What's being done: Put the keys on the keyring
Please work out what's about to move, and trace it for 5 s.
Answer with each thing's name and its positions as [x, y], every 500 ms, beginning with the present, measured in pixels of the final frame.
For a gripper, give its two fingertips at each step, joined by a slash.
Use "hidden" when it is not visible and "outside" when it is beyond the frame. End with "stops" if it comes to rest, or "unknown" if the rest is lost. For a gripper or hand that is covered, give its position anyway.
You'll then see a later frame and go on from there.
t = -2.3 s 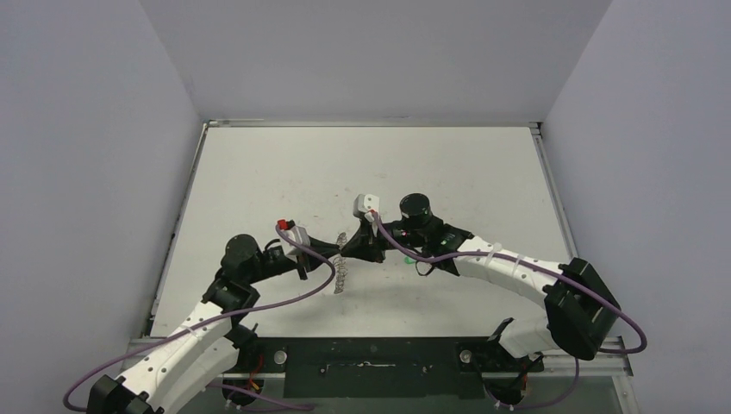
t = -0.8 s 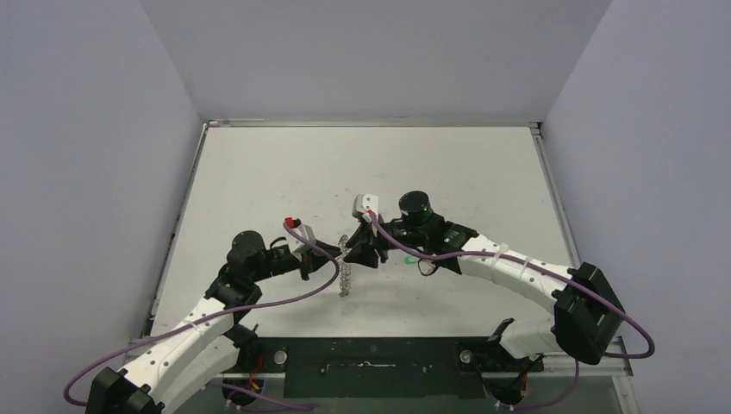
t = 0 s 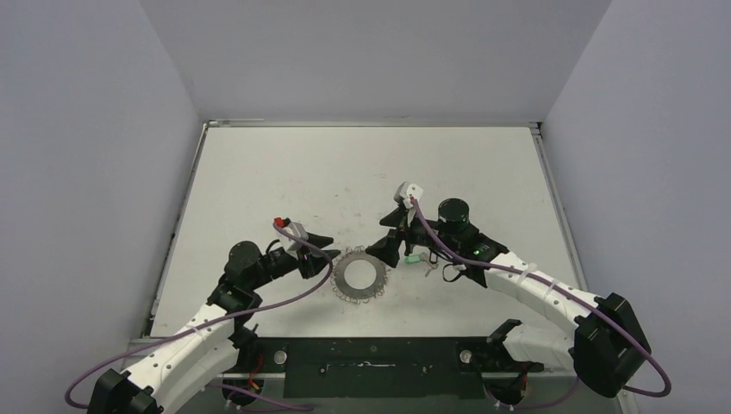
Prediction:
robot's left gripper: [335, 240]/[340, 248] [331, 246]/[340, 251] [330, 262]/[339, 263] [328, 270]/[337, 270] [329, 267]/[337, 268] [328, 266]/[335, 268] [344, 272]/[350, 276] [329, 267]/[337, 268] [310, 270]/[318, 269] stops
robot's right gripper: [367, 248]/[379, 223] [385, 242]/[409, 237] [366, 260]/[387, 256] [357, 265]/[373, 261] [367, 269]/[385, 263] [371, 299]/[385, 291] [383, 289]/[397, 283] [369, 283]/[381, 277] [366, 290]/[373, 285] [372, 291]/[376, 289] [377, 286]/[377, 286]

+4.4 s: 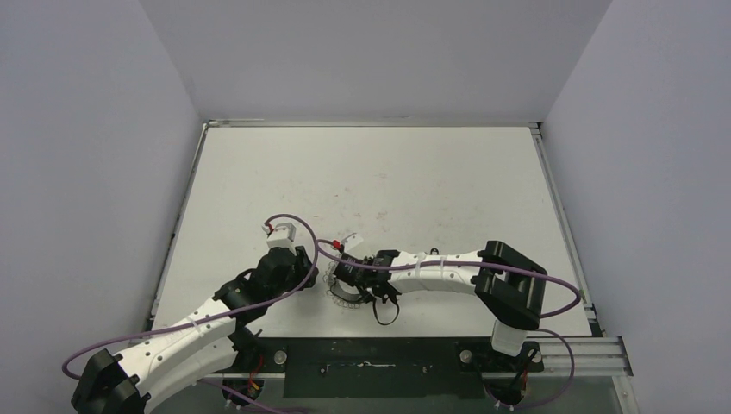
robot's left gripper: [308, 270]/[317, 269] [308, 270]/[316, 269] [316, 261]/[323, 263] [339, 262]/[344, 269] [349, 258]/[353, 266] [348, 262]/[351, 270] [346, 268]/[349, 275] [353, 267]/[356, 274] [356, 270]/[356, 270] stops
robot's right gripper: [371, 291]/[375, 288] [378, 286]/[378, 286] [370, 275]/[370, 275] [370, 264]/[370, 264] [357, 272]/[357, 272] [357, 274]/[357, 274] [356, 272]/[356, 272] [355, 271]/[355, 271] [356, 271]/[356, 271] [356, 273]/[357, 268] [360, 276]/[363, 261]

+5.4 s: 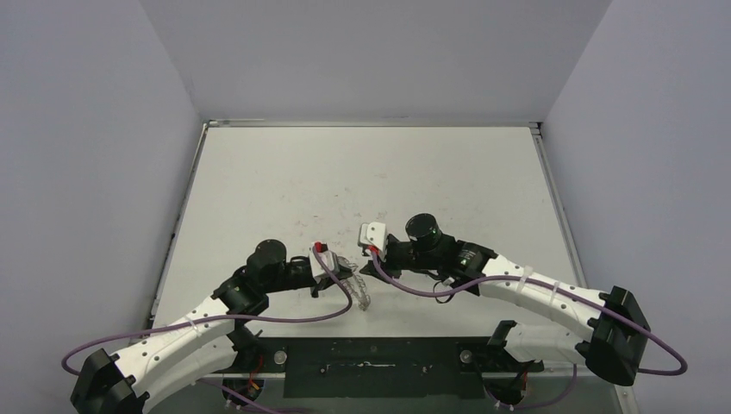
robot's right gripper: [359, 269]/[361, 257] [356, 277]/[355, 269] [362, 266]/[363, 258] [361, 273]/[361, 273] [355, 275]/[355, 269] [355, 273]/[356, 262] [359, 277]/[359, 276] [353, 277]/[353, 271] [353, 276]/[353, 274] stops

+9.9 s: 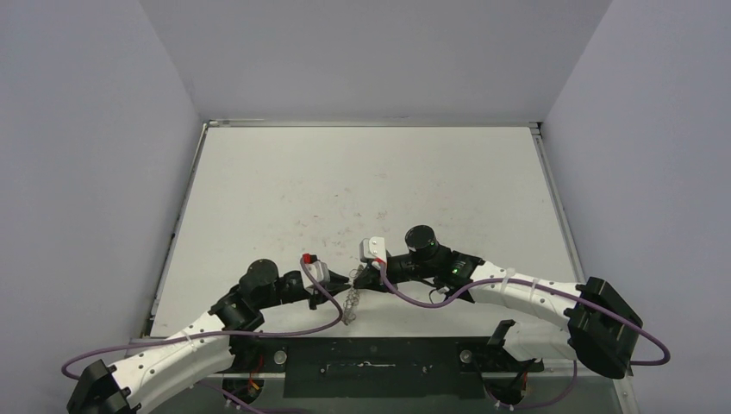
robot's right gripper: [353, 286]/[353, 286] [353, 286]/[353, 286] [354, 284]/[354, 284] [354, 283]/[354, 283] [354, 285]/[354, 285] [354, 285]/[354, 285] [353, 284]/[353, 284] [352, 282]/[352, 282] [354, 293]/[354, 273] [362, 282]/[371, 250] [401, 231]/[430, 223]

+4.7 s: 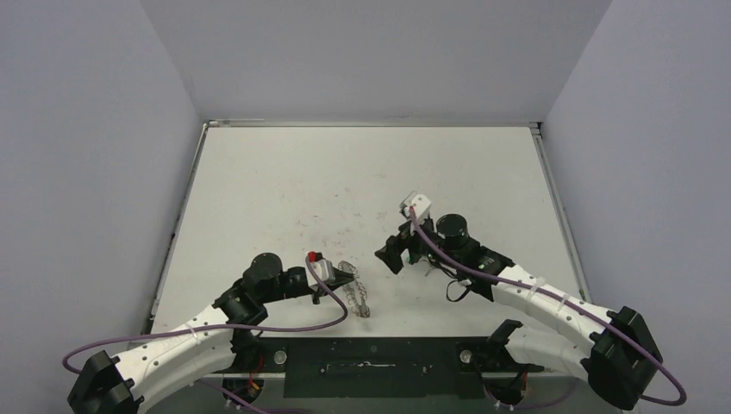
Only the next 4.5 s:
key with green tag: [417, 258] [417, 258] [417, 258] [416, 257] [414, 253] [409, 251] [392, 262] [375, 273] [362, 281] [360, 280]
robot's right gripper: [376, 252]/[397, 229] [416, 236]/[445, 234] [417, 243]/[425, 242] [418, 255]/[422, 253] [422, 255]/[422, 255] [406, 248]/[406, 248] [382, 272]/[382, 272] [368, 272]/[368, 272] [360, 275]/[360, 275] [355, 275]/[355, 275]

